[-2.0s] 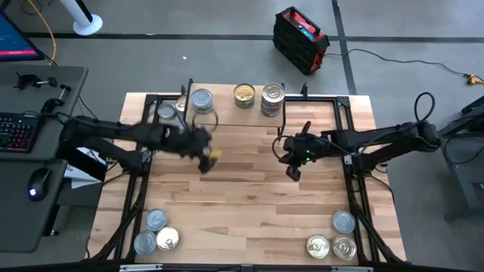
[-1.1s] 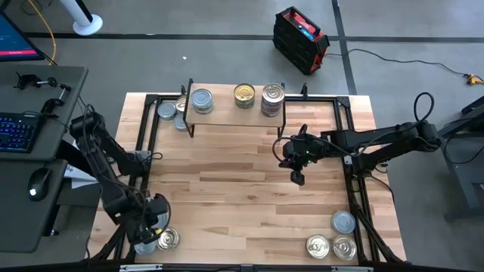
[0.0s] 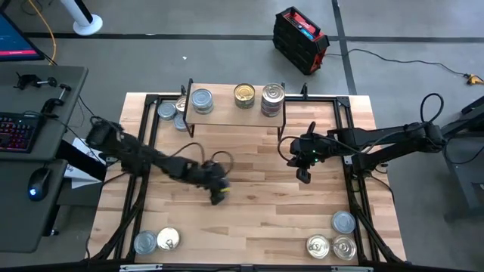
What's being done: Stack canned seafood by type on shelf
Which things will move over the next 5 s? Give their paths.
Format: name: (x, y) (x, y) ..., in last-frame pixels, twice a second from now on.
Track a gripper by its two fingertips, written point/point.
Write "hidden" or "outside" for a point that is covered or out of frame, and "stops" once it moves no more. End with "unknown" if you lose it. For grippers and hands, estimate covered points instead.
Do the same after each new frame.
grey can with green label: (221, 184) (226, 185) (232, 186) (237, 187) (233, 172) (235, 162) (235, 165) (235, 173) (235, 179) stops
robot's left gripper: (225, 186)/(225, 186) (227, 181)/(227, 181) (226, 182)/(226, 182) (227, 182)/(227, 182) (222, 181)/(222, 181) (226, 162)/(226, 162) (229, 161)/(229, 161) (229, 173)/(229, 173) (228, 180)/(228, 180) (221, 175)/(221, 175) (224, 178)/(224, 178)
robot's right gripper: (288, 165)/(288, 165) (269, 174)/(269, 174) (251, 187)/(251, 187) (248, 187)/(248, 187) (245, 185)/(245, 185) (251, 171)/(251, 171) (251, 161)/(251, 161) (247, 171)/(247, 171) (250, 181)/(250, 181) stops

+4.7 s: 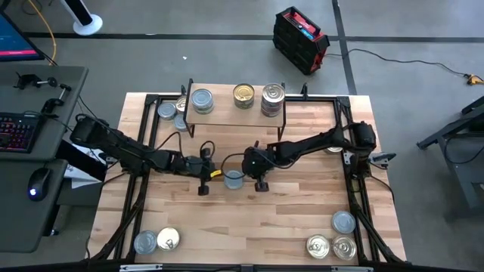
grey can with green label: (234, 180) (232, 180) (231, 180) (229, 180) (228, 180) (230, 176) (230, 176) (229, 176) (229, 176) (227, 165) (225, 154)
robot's left gripper: (222, 175)/(222, 175) (225, 179)/(225, 179) (223, 180)/(223, 180) (220, 182)/(220, 182) (222, 187)/(222, 187) (231, 182)/(231, 182) (235, 183)/(235, 183) (217, 167)/(217, 171) (225, 164)/(224, 180) (224, 166)/(223, 181) (224, 172)/(223, 179)
robot's right gripper: (248, 177)/(248, 177) (245, 178)/(245, 178) (241, 177)/(241, 177) (236, 180)/(236, 180) (241, 179)/(241, 179) (240, 180)/(240, 180) (245, 181)/(245, 181) (271, 173)/(271, 173) (295, 178)/(295, 178) stops

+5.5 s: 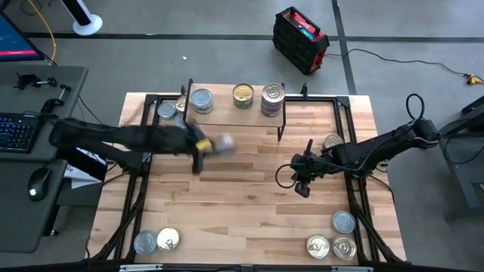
grey can with green label: (223, 144) (191, 91) (194, 95) (197, 95) stops
robot's left gripper: (218, 141)/(219, 147) (187, 92)/(189, 89) (191, 97)/(193, 93) (191, 99)/(194, 92) (198, 106)/(203, 100) (195, 106)/(199, 100) (197, 108)/(201, 102) (196, 105)/(200, 99) (195, 108)/(198, 106) (199, 159)/(200, 166) (207, 176)/(211, 185)
robot's right gripper: (291, 178)/(291, 178) (289, 176)/(289, 176) (288, 175)/(288, 175) (287, 174)/(287, 174) (286, 171)/(286, 171) (286, 169)/(286, 169) (286, 167)/(286, 167) (286, 168)/(286, 168) (280, 167)/(280, 167) (270, 162)/(270, 162) (276, 179)/(276, 179)

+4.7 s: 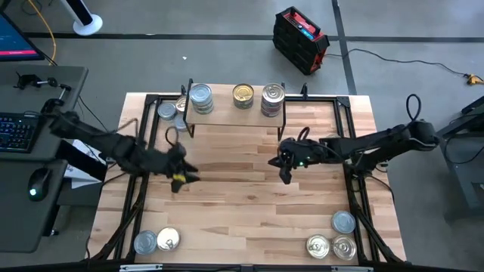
silver can with blue-pink label: (333, 144) (333, 144) hidden hidden hidden (251, 185) (250, 187) (250, 187) (251, 187) (248, 190) (240, 195)
robot's left gripper: (198, 170)/(200, 178) (213, 178)/(216, 186) (219, 171)/(223, 179) (218, 172)/(222, 180) (218, 165)/(223, 173) (219, 163)/(224, 171) (246, 171)/(247, 182) (243, 180)/(243, 180) (244, 182)/(244, 182) (243, 188)/(243, 188) (237, 188)/(237, 188)
robot's right gripper: (268, 163)/(268, 163) (301, 176)/(301, 176) (329, 140)/(329, 140) (322, 147)/(322, 147) (279, 173)/(279, 173) (250, 183)/(250, 183) (271, 180)/(271, 180) (268, 192)/(268, 192) (261, 188)/(261, 188) (257, 192)/(257, 192) (246, 190)/(246, 190)

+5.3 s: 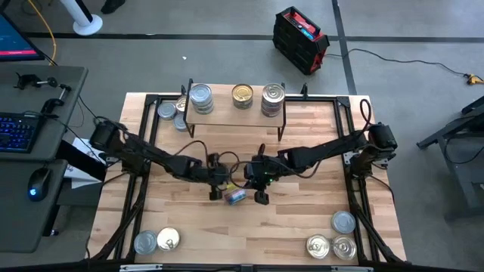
silver can with blue-pink label: (235, 196) (234, 198) (232, 198) (232, 175) (266, 112) (273, 91) (273, 90) stops
robot's left gripper: (227, 177)/(227, 177) (210, 166)/(210, 166) (209, 170)/(209, 170) (210, 154)/(210, 154) (210, 142)/(210, 142) (214, 144)/(214, 144) (214, 144)/(214, 144) (214, 144)/(214, 144) (214, 144)/(214, 144) (222, 155)/(222, 155) (225, 167)/(225, 167)
robot's right gripper: (245, 188)/(245, 187) (238, 201)/(234, 189) (239, 203)/(233, 190) (237, 180)/(234, 172) (274, 108)/(277, 98) (277, 95)/(277, 87) (274, 102)/(275, 90) (274, 102)/(277, 90) (266, 101)/(269, 89) (265, 136)/(266, 125) (292, 205)/(292, 205)

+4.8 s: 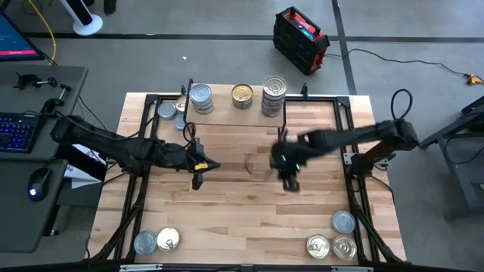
pull-tab can with blue label: (318, 246) (318, 246) hidden hidden hidden (251, 206) (252, 206) (252, 206) (250, 206) (244, 208) (242, 209)
robot's left gripper: (219, 165)/(219, 165) (241, 178)/(241, 178) (243, 196)/(243, 196) (236, 213)/(236, 213) (241, 211)/(241, 211) (249, 206)/(249, 206) (243, 199)/(243, 199) (243, 203)/(243, 203) (240, 204)/(240, 204) (237, 204)/(237, 204) (224, 207)/(224, 207)
robot's right gripper: (278, 180)/(278, 177) (315, 241)/(315, 240) (316, 251)/(316, 251) (274, 229)/(274, 229) (251, 208)/(251, 208) (273, 226)/(273, 226) (267, 213)/(267, 213) (266, 207)/(266, 207) (260, 207)/(260, 207) (249, 208)/(249, 208) (246, 207)/(245, 207)

